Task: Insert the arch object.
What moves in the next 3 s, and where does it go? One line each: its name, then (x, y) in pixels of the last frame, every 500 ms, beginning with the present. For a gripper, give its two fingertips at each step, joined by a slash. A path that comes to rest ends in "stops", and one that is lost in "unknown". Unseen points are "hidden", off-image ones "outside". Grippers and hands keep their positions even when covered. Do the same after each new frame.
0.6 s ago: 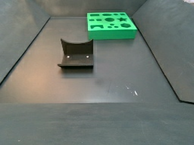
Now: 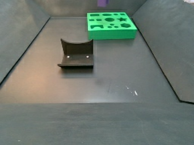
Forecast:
purple arch block: (103, 3) (100, 6) (100, 9) (100, 11) (98, 12) (97, 13) (96, 13)
robot gripper: outside outside outside (100, 1)/(100, 0) (98, 4)/(98, 3) (96, 7)/(96, 5) (95, 9)/(95, 7)

